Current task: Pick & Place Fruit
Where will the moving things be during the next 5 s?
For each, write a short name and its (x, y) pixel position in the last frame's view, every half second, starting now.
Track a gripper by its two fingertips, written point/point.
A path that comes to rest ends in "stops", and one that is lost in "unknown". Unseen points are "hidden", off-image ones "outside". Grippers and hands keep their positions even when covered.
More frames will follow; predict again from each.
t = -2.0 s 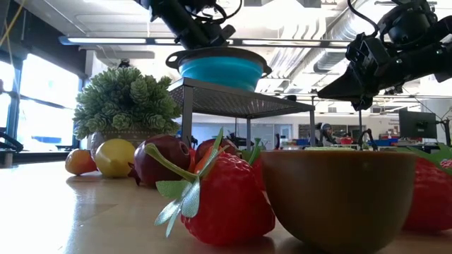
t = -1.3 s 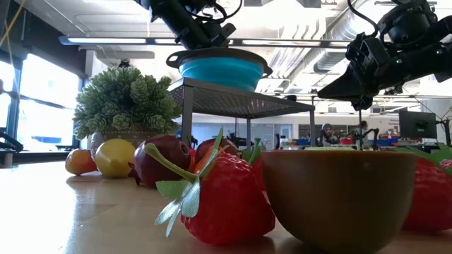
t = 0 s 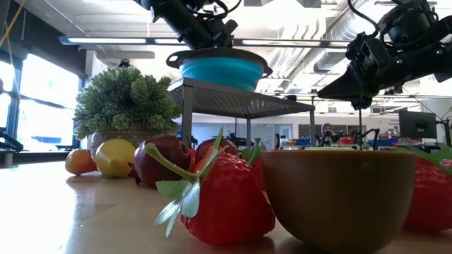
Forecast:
robot's left gripper: (220, 77)/(234, 70) (220, 77)/(234, 70) (221, 77)/(235, 69) (222, 75)/(237, 66) (209, 39)/(222, 31) outside outside (127, 10)/outside (119, 29)/(97, 13) (119, 34)/(97, 18) (119, 33)/(97, 18)
robot's right gripper: (318, 94)/(318, 94) (318, 94)/(318, 94) (318, 94)/(318, 94) (318, 94)/(318, 94) (318, 94)/(318, 94) (318, 94)/(318, 95) (318, 90)/(318, 90) (316, 65)/(316, 65) (314, 25)/(314, 25) (295, 30)/(295, 30) (305, 50)/(305, 50)

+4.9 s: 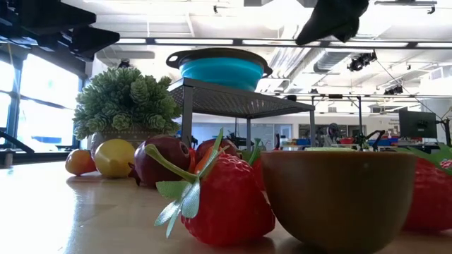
robot's right gripper: (298, 45)/(298, 45) (326, 82)/(326, 82) (347, 124)/(347, 124) (327, 118)/(327, 118) (327, 128)/(336, 135) (325, 128)/(334, 134) (330, 134)/(338, 139) (340, 145)/(348, 151) (360, 149)/(362, 154) (368, 154)/(370, 160) (374, 164)/(374, 171)

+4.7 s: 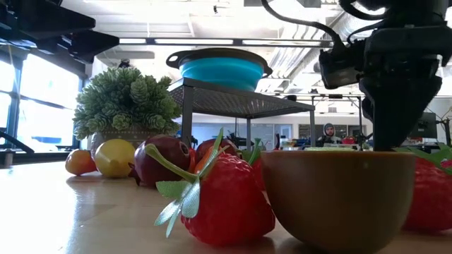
red-orange peach: hidden hidden hidden hidden hidden hidden hidden (346, 114) (282, 64) (236, 34) (225, 19)
robot's right gripper: (378, 164)/(378, 169) (369, 163)/(370, 169) (360, 162)/(365, 168) (366, 188)/(370, 189) (367, 188)/(371, 190) (368, 190)/(370, 191) (368, 182)/(370, 184) (336, 119)/(338, 129) (262, 56)/(266, 70) (223, 26)/(226, 37) (215, 12)/(219, 20)

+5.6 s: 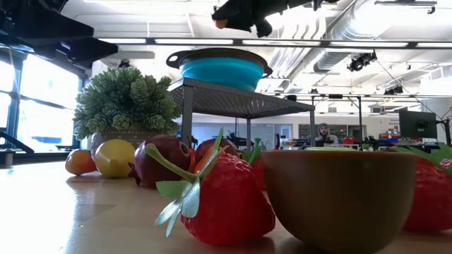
red-orange peach: (222, 21) (217, 37) hidden hidden hidden hidden hidden hidden hidden hidden hidden
robot's right gripper: (213, 16)/(217, 22) (211, 41)/(215, 46) (233, 64)/(237, 67) (234, 65)/(239, 68) (236, 50)/(240, 54) (247, 34)/(248, 37) (258, 51)/(258, 51) (280, 32)/(280, 32) (345, 11)/(345, 11) outside outside

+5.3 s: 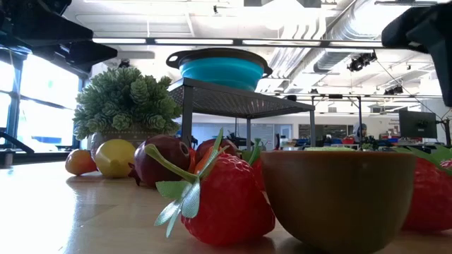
red strawberry: (447, 181) (447, 181) (447, 181) (447, 181) (447, 181) (447, 181) (447, 181) (449, 181) (445, 157) (367, 53) (269, 41)
robot's right gripper: outside outside outside/(443, 150) outside/(448, 162) outside outside outside outside outside (384, 45)/(384, 45) (286, 37)/(286, 37)

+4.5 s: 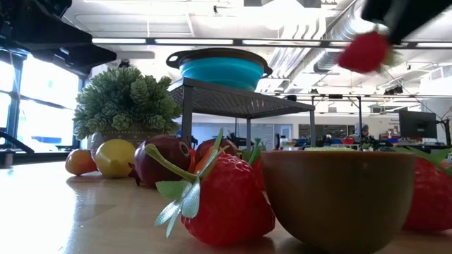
red strawberry: (367, 53) (269, 41) (239, 26) (222, 26) (225, 48) hidden hidden hidden hidden hidden hidden
robot's left gripper: (116, 53)/(94, 39) (116, 53)/(94, 39) (116, 53)/(94, 39) (115, 60)/(92, 48) stops
robot's right gripper: (384, 45)/(384, 45) (286, 37)/(286, 37) (242, 22)/(242, 22) (237, 27)/(237, 27) (238, 44)/(238, 44) (239, 60)/(239, 60) (238, 59)/(238, 58) (241, 52)/(241, 50) (262, 43)/(262, 43) (267, 24)/(267, 24) outside

